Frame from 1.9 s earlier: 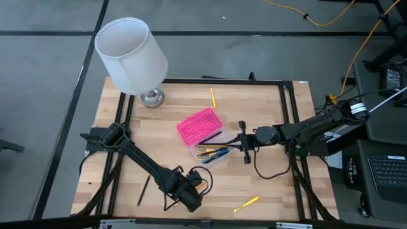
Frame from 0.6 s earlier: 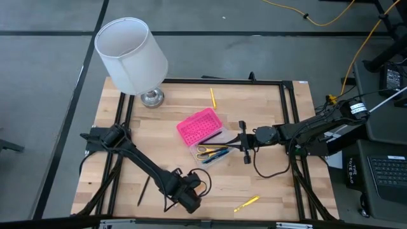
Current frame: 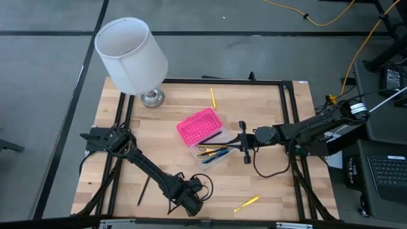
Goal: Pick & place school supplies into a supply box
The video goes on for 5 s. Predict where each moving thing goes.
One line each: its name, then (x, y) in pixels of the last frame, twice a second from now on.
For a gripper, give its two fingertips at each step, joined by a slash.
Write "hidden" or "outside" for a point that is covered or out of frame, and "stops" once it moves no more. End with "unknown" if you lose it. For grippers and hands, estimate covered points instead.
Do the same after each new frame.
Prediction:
orange pencil: (191, 192) hidden hidden hidden hidden hidden (202, 161) (211, 149) (212, 143) (212, 139) (214, 144)
robot's left gripper: (190, 191)/(192, 197) (187, 189)/(190, 195) (186, 191)/(187, 194) (186, 191)/(187, 192) (187, 188)/(187, 188) (193, 179)/(193, 180) (199, 164)/(199, 165) (207, 148)/(207, 149) (208, 142)/(208, 143) (208, 140)/(208, 141) (212, 142)/(212, 142)
robot's right gripper: (226, 146)/(226, 144) (226, 146)/(226, 144) (226, 146)/(226, 144) (226, 146)/(226, 144) (226, 146)/(226, 144) (227, 149)/(227, 148) (227, 149)/(227, 148) (230, 148)/(230, 147) (229, 141)/(229, 139) (228, 124)/(229, 122) (229, 116)/(229, 114)

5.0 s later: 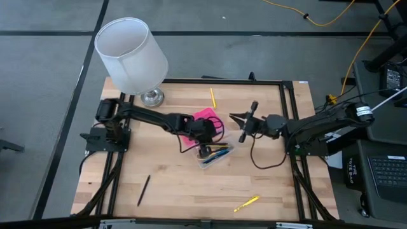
orange pencil: (214, 144) (215, 148) (217, 150) (218, 152) stops
robot's left gripper: (212, 142)/(212, 142) (213, 141)/(213, 142) (212, 141)/(213, 143) (212, 140)/(213, 143) (210, 135)/(210, 138) (197, 133)/(197, 134) (193, 132)/(193, 132) stops
robot's right gripper: (229, 116)/(229, 114) (229, 119)/(230, 117) (230, 119)/(230, 118) (230, 120)/(230, 118) (230, 121)/(230, 120) (230, 122)/(230, 121) (223, 110)/(223, 110) (209, 91)/(209, 91) (208, 84)/(209, 83) (213, 82)/(214, 81) (214, 86)/(215, 85)

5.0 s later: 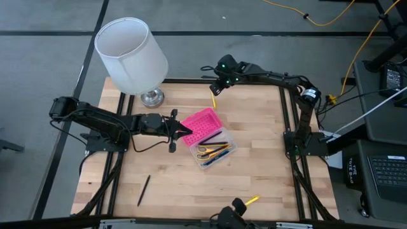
robot's right gripper: (214, 86)/(215, 85) (213, 85)/(216, 83) (214, 87)/(217, 85) (212, 89)/(216, 87) (211, 93)/(214, 91) (212, 94)/(216, 92) (213, 97)/(216, 95) (217, 96)/(221, 94) (214, 95)/(217, 93) (214, 98)/(217, 96) (217, 98)/(220, 95)

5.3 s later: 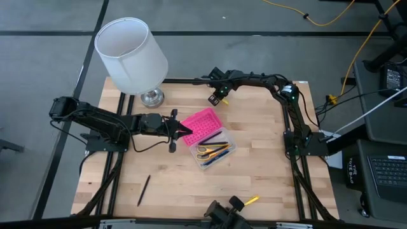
yellow marker: (220, 97) (220, 94) (220, 90) (224, 96) (225, 109) (225, 119) (225, 130) (220, 142) (215, 147) (212, 146) (210, 143)
robot's left gripper: (193, 132)/(193, 133) (193, 132)/(193, 133) (193, 132)/(193, 133) (193, 132)/(193, 133) (193, 132)/(193, 133) (193, 132)/(193, 133) (193, 132)/(193, 133) (193, 132)/(193, 133) (193, 132)/(193, 133) (193, 135)/(193, 135) (189, 141)/(189, 141)
robot's right gripper: (219, 97)/(220, 96) (220, 96)/(221, 95) (217, 90)/(217, 89) (223, 98)/(223, 97) (225, 112)/(225, 111) (224, 118)/(224, 117) (223, 130)/(223, 129) (219, 143)/(219, 142) (212, 146)/(212, 145) (213, 147)/(212, 146) (212, 146)/(211, 142)

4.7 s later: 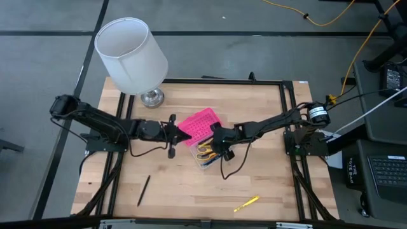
robot's left gripper: (192, 137)/(192, 137) (186, 143)/(186, 144) (178, 148)/(178, 148) (167, 162)/(167, 162) (156, 180)/(156, 180) (149, 188)/(149, 188) (142, 190)/(146, 193) (141, 190)/(146, 193) (143, 191)/(147, 194) (144, 188)/(148, 191) (143, 188)/(147, 190)
robot's right gripper: (212, 146)/(211, 142) (210, 145)/(208, 140) (204, 139)/(204, 139) (203, 139)/(203, 139) (204, 145)/(204, 144) (200, 143)/(200, 143) stops

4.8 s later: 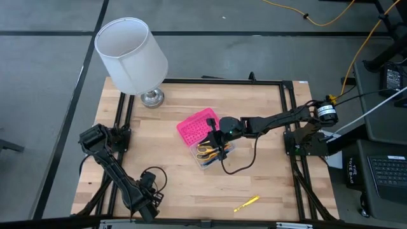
black pencil: hidden hidden hidden hidden hidden hidden hidden hidden (190, 163) (198, 154) (206, 144)
robot's left gripper: (143, 187)/(147, 190) (142, 188)/(147, 190) (142, 189)/(147, 191) (147, 193)/(150, 195) (153, 194)/(153, 194) (162, 185)/(162, 185) (176, 169)/(176, 170) (183, 165)/(183, 165) (195, 165)/(195, 166) (215, 161)/(215, 162) (216, 150)/(216, 151)
robot's right gripper: (200, 145)/(199, 144) (200, 145)/(199, 144) (200, 145)/(199, 144) (200, 145)/(199, 144) (199, 147)/(199, 146) (200, 150)/(199, 149) (214, 147)/(214, 147) (224, 144)/(224, 144) (232, 147)/(232, 146) (235, 158)/(235, 157) (239, 154)/(239, 153)

